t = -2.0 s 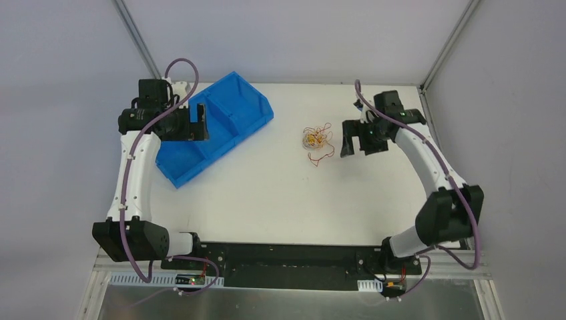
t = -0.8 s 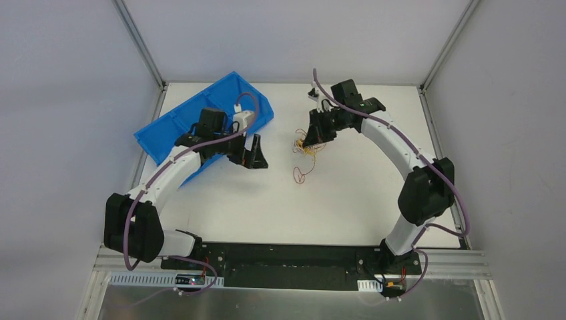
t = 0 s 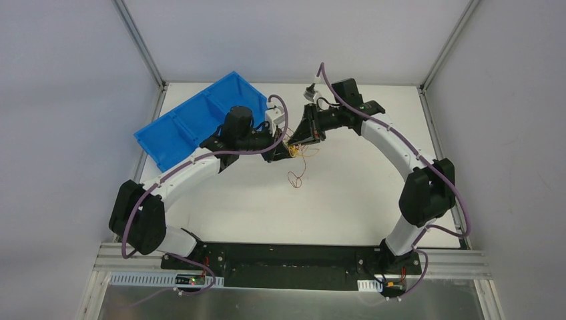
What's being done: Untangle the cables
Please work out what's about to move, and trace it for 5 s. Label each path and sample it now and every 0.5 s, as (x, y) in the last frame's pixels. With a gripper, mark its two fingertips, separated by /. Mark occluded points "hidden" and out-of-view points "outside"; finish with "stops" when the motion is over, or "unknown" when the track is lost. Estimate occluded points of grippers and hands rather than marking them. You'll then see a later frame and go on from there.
yellow cable: (294, 149) (283, 128) (289, 131) (298, 141) (314, 145) (332, 142) (334, 145) (340, 143) (336, 142) (319, 162) (316, 166)
red cable: (297, 164) (287, 149) (303, 149) (295, 165) (287, 171) (276, 167) (270, 175) (269, 179) (276, 178) stops
red cable: (296, 147) (286, 132) (293, 137) (289, 150) (284, 155) (272, 150) (250, 169) (248, 177) (267, 173) (281, 178) (282, 178)
white cable: (292, 148) (280, 131) (286, 135) (283, 142) (274, 142) (252, 139) (234, 167) (235, 176) (260, 169) (264, 186) (266, 187)
white cable: (292, 148) (280, 131) (286, 135) (284, 144) (277, 145) (256, 141) (239, 168) (238, 177) (262, 172) (265, 188) (267, 189)
white cable: (292, 148) (280, 131) (286, 135) (284, 144) (277, 145) (256, 141) (239, 168) (238, 177) (262, 172) (265, 188) (267, 189)
robot's left gripper: (291, 152)/(292, 153) (286, 143)/(287, 144) (295, 150)/(295, 150) (287, 152)/(287, 152) (273, 146)/(274, 147) (249, 143)/(251, 144) (221, 178)/(222, 180) (211, 190)/(212, 191) (261, 158)/(262, 160) (248, 164)/(259, 173) (257, 184)/(265, 188)
robot's right gripper: (289, 143)/(291, 144) (305, 136)/(319, 142) (287, 130)/(291, 132) (324, 133)/(324, 133) (383, 137)/(383, 137) (407, 130)/(407, 130) (428, 110)/(428, 110) (442, 90)/(442, 90) (388, 79)/(389, 80) (348, 135)/(365, 143) (296, 166)/(308, 171)

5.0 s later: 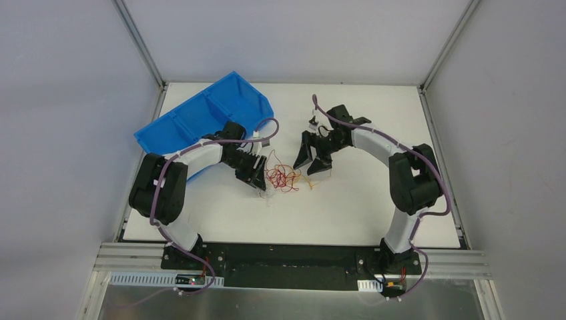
yellow cable: (316, 166) (317, 165) (318, 163) (320, 160) (324, 157) stops
red cable: (279, 176) (281, 169) (281, 169) (283, 167) (287, 169) stops
red cable: (282, 179) (293, 169) (296, 162) (299, 157) (311, 159) (319, 161) stops
white cable: (266, 187) (278, 163) (288, 150) (287, 148) (267, 131) (234, 114) (240, 58) (212, 85) (163, 131) (172, 141) (181, 160)
white cable: (267, 189) (285, 164) (294, 151) (303, 153) (324, 158) (338, 165) stops
white cable: (267, 189) (287, 165) (297, 153) (310, 155) (331, 158) (346, 163) stops
robot's left gripper: (258, 185)/(265, 188) (279, 166)/(280, 166) (288, 150)/(289, 149) (284, 153)/(285, 153) (269, 139)/(269, 140) (231, 80)/(232, 80) (216, 46)/(217, 46) (204, 75)/(204, 75) (161, 97)/(162, 97) (162, 120)/(163, 120) (190, 117)/(206, 119)
robot's right gripper: (294, 167)/(307, 173) (290, 162)/(303, 169) (300, 161)/(304, 162) (326, 158)/(326, 158) (371, 157)/(371, 157) (397, 158)/(397, 158) (387, 162)/(387, 162) (374, 154)/(374, 154) (370, 155)/(370, 155) (369, 156)/(369, 156) (364, 156)/(368, 157)

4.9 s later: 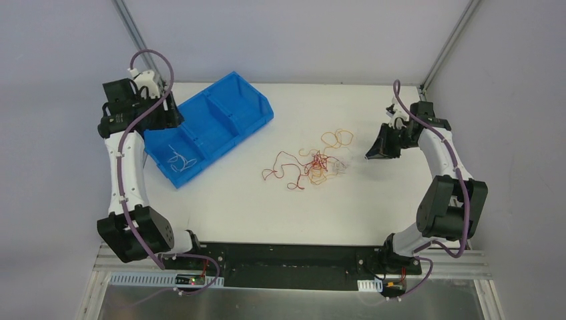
white cable: (337, 166) (340, 166) (339, 166) (333, 161) (329, 156) (328, 157) (324, 157) (321, 153) (320, 151) (323, 150) (323, 156)
white cable: (342, 165) (348, 168) (346, 168) (338, 162) (333, 156) (331, 157) (327, 157) (323, 154) (322, 153) (326, 151) (325, 156)
robot's left gripper: (167, 119)/(185, 118) (276, 156)/(287, 162) (308, 153)/(315, 157) (325, 148)/(336, 156) (332, 139)/(338, 148) (330, 144)/(331, 146) (308, 149)/(309, 149) (315, 141)/(315, 141) (319, 142)/(319, 142) (313, 142)/(314, 139) (300, 126)/(304, 133)
robot's right gripper: (366, 156)/(366, 157) (348, 156)/(362, 160) (348, 167)/(348, 168) (348, 152)/(348, 152) (341, 141)/(341, 141) (339, 132)/(339, 132) (360, 119)/(360, 119) (329, 146)/(341, 146) (316, 158)/(328, 153) (329, 152)/(329, 152) (326, 160)/(326, 160)

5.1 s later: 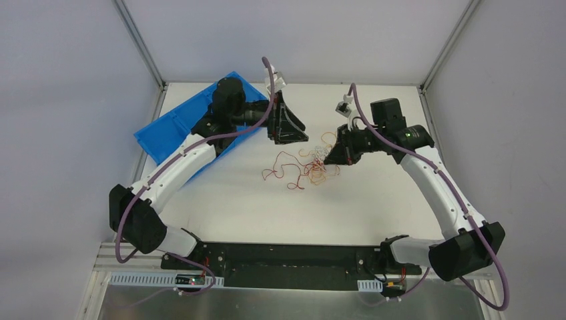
white cable: (323, 156) (322, 155) (331, 153) (341, 152) (333, 157) (328, 159) (338, 141) (267, 117) (309, 95) (300, 85) (249, 83)
white cable: (325, 157) (324, 156) (334, 155) (345, 154) (337, 159) (331, 160) (343, 141) (277, 115) (310, 106) (326, 111) (351, 124)
robot's left gripper: (306, 126)/(309, 136) (316, 149)/(317, 152) (314, 143)/(314, 144) (267, 92)/(271, 93) (321, 144)/(322, 157) (324, 157)/(324, 158) (299, 119)/(299, 119) (292, 68)/(292, 68) (306, 60)/(306, 60) (310, 42)/(310, 43) outside
robot's right gripper: (324, 162)/(324, 162) (323, 162)/(323, 162) (327, 160)/(327, 160) (350, 163)/(350, 163) (330, 168)/(330, 168) (328, 164)/(328, 164) (347, 148)/(347, 148) (340, 153)/(354, 150) (302, 141)/(316, 128) (316, 117)/(317, 117) (371, 142)/(371, 142)

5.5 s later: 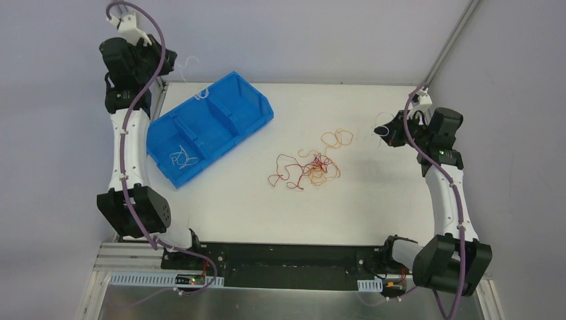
white cable: (194, 80) (178, 107) (161, 131) (182, 158) hidden hidden hidden (182, 158) stops
white cable: (379, 138) (359, 125) (338, 109) (309, 107) (281, 104) (282, 108) (273, 113) (208, 122) (176, 133) (180, 153) (180, 155)
robot's left gripper: (175, 52)/(175, 51) (171, 79)/(172, 79) (161, 107)/(161, 106) (217, 107)/(233, 118) (288, 115)/(293, 130) (278, 120)/(285, 134) (278, 117)/(278, 117) (194, 105)/(194, 105) (162, 116)/(166, 116) (160, 122)/(174, 127) (180, 137)/(194, 145)
robot's right gripper: (375, 129)/(375, 129) (352, 108)/(352, 108) (327, 104)/(327, 104) (294, 103)/(294, 103) (265, 101)/(265, 101) (266, 103)/(266, 103) (267, 105)/(271, 104) (294, 150)/(305, 144) (304, 149)/(317, 142) (313, 157)/(327, 152) (319, 162)/(334, 158)

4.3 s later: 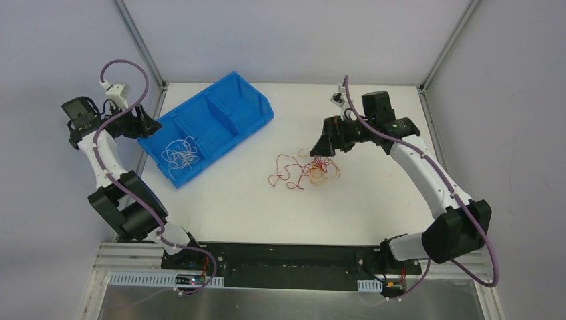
yellow cable: (325, 155) (325, 155) (325, 155) (325, 155) (325, 155) (325, 155) (328, 156) (334, 159) (339, 162) (342, 163) (344, 164)
red cable: (291, 172) (291, 172) (291, 172) (291, 172) (291, 172) (291, 172) (290, 173) (288, 173) (285, 174) (256, 141) (207, 80)
red cable: (321, 164) (321, 164) (321, 164) (321, 164) (321, 164) (322, 164) (328, 167) (338, 172) (347, 176) (353, 178) (355, 178)
robot's left gripper: (147, 121)/(161, 123) (188, 128)/(201, 136) (177, 141)/(190, 147) (172, 140)/(173, 141) (163, 136)/(184, 142) (265, 150)/(277, 163) (278, 152)/(291, 161) (287, 174)/(301, 187) (273, 179)/(273, 179) (234, 116)/(235, 116) (194, 44)/(195, 44)
robot's right gripper: (311, 153)/(324, 147) (318, 161)/(333, 157) (320, 162)/(335, 158) (322, 165)/(336, 162) (326, 167)/(339, 164) (322, 167)/(333, 167) (328, 181)/(328, 181) (333, 179)/(333, 179) (349, 179)/(350, 179) (363, 184)/(363, 184) (363, 184)/(364, 184)

